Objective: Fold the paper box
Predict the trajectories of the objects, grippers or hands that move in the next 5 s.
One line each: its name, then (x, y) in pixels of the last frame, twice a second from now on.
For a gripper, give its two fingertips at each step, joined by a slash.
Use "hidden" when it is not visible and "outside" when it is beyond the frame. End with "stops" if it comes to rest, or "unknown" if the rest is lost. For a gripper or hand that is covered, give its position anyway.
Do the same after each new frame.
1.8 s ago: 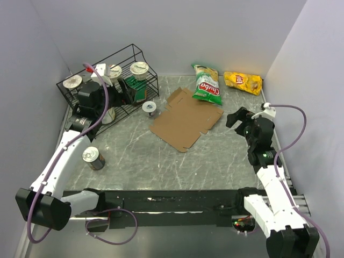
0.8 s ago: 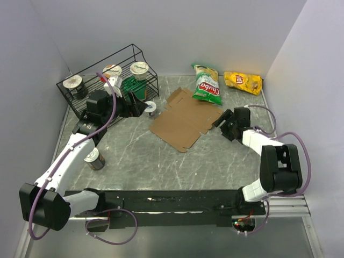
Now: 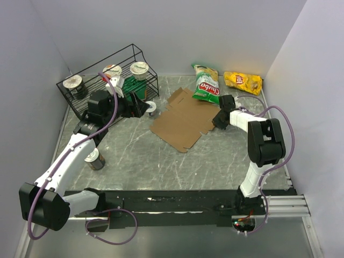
brown cardboard box blank: (185, 119) (191, 124) (190, 126) (184, 128) (180, 130) (178, 133) (176, 136) (175, 143) (174, 146) (173, 149) (174, 155)
robot's left gripper: (134, 103)/(148, 105) (134, 103)/(149, 105) (140, 104)/(152, 107) (130, 101)/(142, 102) (140, 110)/(147, 111) (148, 110)/(148, 110) (145, 115)/(145, 115) (144, 119)/(144, 119) (144, 120)/(144, 120) (144, 120)/(144, 120) (137, 110)/(147, 117)
robot's right gripper: (215, 124)/(217, 126) (220, 119)/(220, 119) (221, 121)/(221, 121) (213, 117)/(213, 117) (210, 118)/(210, 118) (209, 120)/(209, 120) (210, 113)/(226, 107) (180, 118)/(187, 105) (180, 119)/(182, 115) (179, 123)/(179, 123) (183, 128)/(183, 128)

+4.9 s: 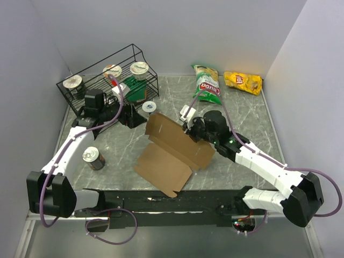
robot's left gripper: (137, 112)/(147, 120) (148, 105)/(158, 111) (157, 112)/(165, 114) (159, 118)/(166, 120) (156, 117)/(167, 119) (158, 118)/(164, 119) (164, 124)/(168, 125) (164, 122)/(167, 123) (164, 122)/(165, 122) (168, 118)/(168, 118) (161, 113)/(170, 116)

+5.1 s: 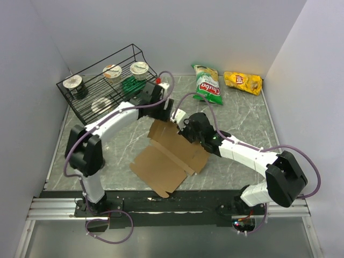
brown cardboard box blank: (169, 158) (169, 159) (168, 159) (168, 161) (169, 162) (169, 162) (170, 160) (171, 159) (173, 160) (175, 160) (177, 160)
robot's left gripper: (154, 114)/(168, 118) (150, 117)/(161, 117) (158, 116)/(167, 117) (164, 120)/(171, 120) (166, 124)/(173, 123) (161, 125)/(171, 125) (140, 150)/(154, 149) (139, 142)/(152, 142) (144, 140)/(154, 143) (148, 144)/(155, 146) (151, 145)/(153, 145)

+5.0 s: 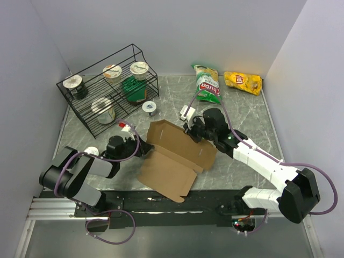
brown cardboard box blank: (177, 160) (180, 158) (181, 158) (180, 158) (173, 160) (167, 161) (163, 162) (159, 163) (159, 166) stops
robot's left gripper: (151, 145)/(153, 146) (158, 147)/(158, 147) (160, 147)/(160, 147) (167, 147)/(167, 147) (161, 149)/(171, 148) (142, 143)/(157, 141) (129, 125)/(143, 121) (139, 115)/(151, 113) (148, 125)/(153, 125) (148, 134)/(151, 134) (147, 136)/(151, 138)
robot's right gripper: (184, 131)/(184, 131) (186, 129)/(186, 129) (190, 129)/(190, 129) (189, 130)/(189, 130) (181, 134)/(181, 134) (180, 135)/(180, 135) (175, 137)/(175, 137) (175, 139)/(175, 139) stops

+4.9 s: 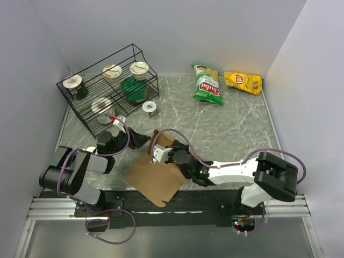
brown cardboard box blank: (158, 168) (158, 168) (156, 168) (156, 168) (157, 169) (161, 170) (166, 170) (168, 169) stops
robot's left gripper: (147, 136)/(151, 137) (148, 138)/(152, 140) (149, 136)/(152, 138) (151, 135)/(154, 136) (155, 134)/(156, 135) (156, 137)/(157, 137) (152, 139)/(152, 139) (150, 139)/(151, 140) (150, 139)/(151, 139) stops
robot's right gripper: (174, 140)/(174, 140) (174, 141)/(174, 141) (175, 141)/(175, 141) (175, 141)/(175, 141) (175, 141)/(175, 141) (174, 144)/(179, 134) (185, 132)/(202, 127) (174, 139)/(186, 142) (172, 128)/(186, 131) (176, 126)/(184, 120) (179, 134)/(182, 131)

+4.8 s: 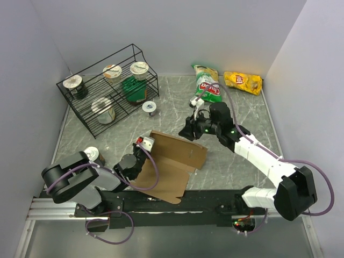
brown cardboard box blank: (168, 166) (168, 167) (165, 170) (161, 176) (158, 180) (157, 182) (157, 181) (157, 182) (162, 165) (168, 146) (167, 148)
robot's left gripper: (151, 136)/(151, 137) (151, 137)/(152, 137) (151, 137)/(152, 137) (151, 137)/(152, 138) (153, 137)/(154, 137) (147, 126)/(161, 133) (143, 137)/(156, 141) (137, 137)/(150, 139) (131, 132)/(145, 133) (149, 156)/(160, 157) (165, 153)/(172, 153)
robot's right gripper: (178, 133)/(182, 129) (178, 137)/(181, 134) (178, 138)/(180, 136) (176, 144)/(178, 142) (176, 146)/(179, 144) (176, 150)/(185, 142) (175, 155)/(183, 147) (178, 155)/(180, 152) (178, 139)/(178, 139) (182, 121)/(182, 121) (173, 123)/(173, 123)

